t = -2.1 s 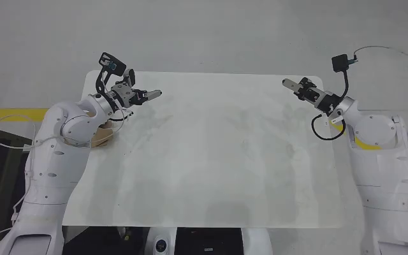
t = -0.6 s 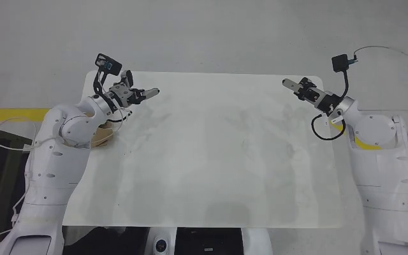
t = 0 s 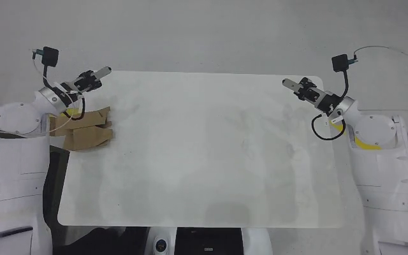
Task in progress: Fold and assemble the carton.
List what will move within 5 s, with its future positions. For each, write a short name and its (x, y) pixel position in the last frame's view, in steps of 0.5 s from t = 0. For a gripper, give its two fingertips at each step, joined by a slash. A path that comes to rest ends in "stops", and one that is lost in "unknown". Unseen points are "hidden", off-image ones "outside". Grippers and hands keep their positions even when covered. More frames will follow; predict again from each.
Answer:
brown cardboard carton: (84, 128) (84, 128) (84, 128) (84, 128) (84, 128) (85, 128) (86, 120) (92, 93) (115, 61) (155, 56) (185, 69)
robot's left gripper: (98, 77)/(109, 68) (62, 75)/(65, 56) (37, 86)/(39, 64) (22, 110)/(35, 88) (40, 124)/(63, 110) (47, 127)/(67, 116) (54, 107)/(54, 107) (51, 76)/(51, 75) (74, 35)/(74, 35) (124, 27)/(124, 27) (161, 41)/(161, 41)

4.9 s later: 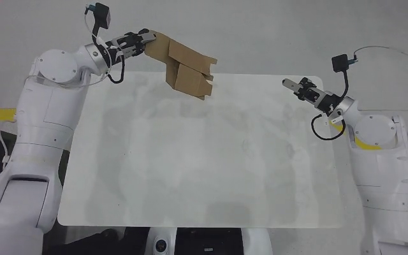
brown cardboard carton: (184, 66) (192, 81) (201, 97) (205, 105) (204, 107) (206, 105) (213, 91) (213, 83) (210, 81) (206, 78) (204, 77)
robot's left gripper: (156, 36)/(156, 36) (175, 58)/(175, 58) (183, 68)/(183, 68) (184, 70)/(184, 69) (185, 69)/(185, 69) (183, 69)/(183, 69) (168, 68)/(168, 56) (179, 86)/(180, 77) (188, 94)/(199, 93) (193, 94)/(202, 90) (199, 92)/(199, 92)
robot's right gripper: (283, 82)/(295, 82) (281, 84)/(292, 85) (262, 101)/(261, 99) (243, 106)/(238, 106) (229, 108)/(224, 110) (224, 109)/(224, 109) (230, 100)/(230, 100) (231, 84)/(231, 84) (226, 84)/(226, 84) (223, 85)/(222, 86) (225, 83)/(222, 87)

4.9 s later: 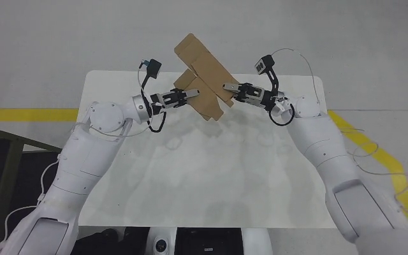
brown cardboard carton: (206, 78) (196, 74) (202, 97) (207, 121) (211, 135) (212, 130) (216, 120) (225, 102) (221, 98) (219, 96) (214, 97)
robot's left gripper: (199, 92)/(199, 92) (188, 86)/(188, 86) (189, 114)/(189, 114) (197, 140)/(197, 141) (198, 143)/(198, 143) (198, 140)/(198, 140) (188, 108)/(191, 105) (189, 107)/(195, 97) (195, 111)/(204, 101) (202, 106)/(203, 104) (197, 103)/(197, 102)
robot's right gripper: (223, 85)/(222, 86) (240, 84)/(232, 94) (244, 98)/(238, 104) (230, 116)/(225, 116) (223, 125)/(218, 123) (216, 124)/(216, 124) (230, 105)/(230, 105) (234, 90)/(234, 90) (229, 86)/(229, 86) (229, 85)/(229, 85) (238, 83)/(232, 89)

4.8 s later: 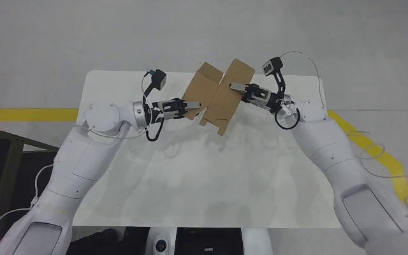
brown cardboard carton: (218, 96) (209, 98) (206, 108) (207, 121) (209, 135) (209, 139) (209, 140) (209, 141) (208, 140) (207, 136) (207, 132)
robot's left gripper: (201, 105)/(201, 105) (187, 97)/(187, 97) (181, 118)/(181, 118) (183, 131)/(183, 131) (186, 138)/(186, 138) (184, 135)/(185, 135) (184, 137)/(184, 137) (187, 141)/(187, 141) (186, 139)/(187, 139) (185, 139)/(185, 139) (181, 134)/(184, 128)
robot's right gripper: (229, 85)/(229, 85) (245, 89)/(236, 96) (248, 100)/(241, 107) (246, 107)/(238, 116) (244, 107)/(236, 116) (244, 107)/(236, 116) (244, 112)/(236, 122) (235, 122)/(227, 132) (232, 128)/(226, 136) (223, 134)/(222, 136) (224, 131)/(224, 131)

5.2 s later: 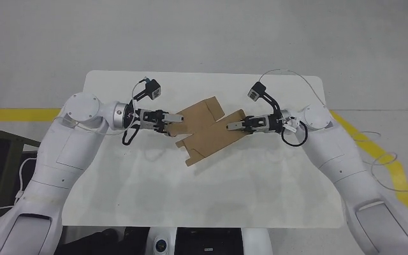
brown cardboard carton: (207, 130) (208, 120) (207, 123) (203, 122) (200, 122) (201, 121) (202, 121) (202, 120) (202, 119) (199, 124) (196, 132)
robot's left gripper: (178, 129)/(182, 118) (178, 124)/(180, 106) (175, 118)/(173, 98) (177, 114)/(177, 92) (176, 115)/(176, 93) (178, 113)/(179, 98) (180, 111)/(182, 104) (182, 113)/(183, 109) (184, 113)/(184, 113) (183, 116)/(184, 116) (188, 126)/(188, 126)
robot's right gripper: (226, 128)/(226, 128) (226, 120)/(226, 120) (225, 123)/(225, 123) (219, 124)/(219, 125) (219, 121)/(219, 121) (220, 122)/(220, 122) (220, 121)/(220, 122) (220, 121)/(220, 121) (221, 121)/(221, 121) (246, 104)/(240, 110) (232, 124)/(219, 126)

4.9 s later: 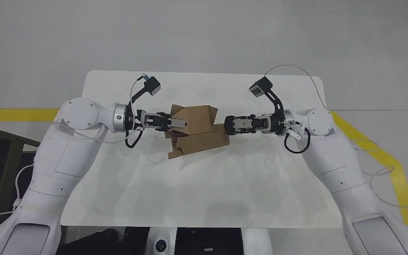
brown cardboard carton: (196, 131) (195, 136) (194, 136) (195, 137) (200, 136) (204, 134) (205, 135) (207, 134) (208, 133) (205, 135) (204, 134)
robot's left gripper: (187, 124)/(187, 124) (190, 131)/(190, 131) (190, 128)/(190, 127) (191, 132)/(191, 132) (189, 130)/(189, 130) (190, 131)/(190, 131) (190, 132)/(190, 132) (190, 132)/(190, 131) (185, 130)/(180, 120) (190, 130)/(183, 117) (193, 130)/(194, 125)
robot's right gripper: (235, 124)/(223, 125) (222, 125)/(212, 127) (217, 125)/(209, 129) (215, 124)/(208, 128) (214, 123)/(207, 128) (208, 126)/(204, 129) (201, 129)/(200, 130) (200, 128)/(200, 128) (200, 128)/(200, 128) (196, 130)/(196, 130) (194, 130)/(194, 130)

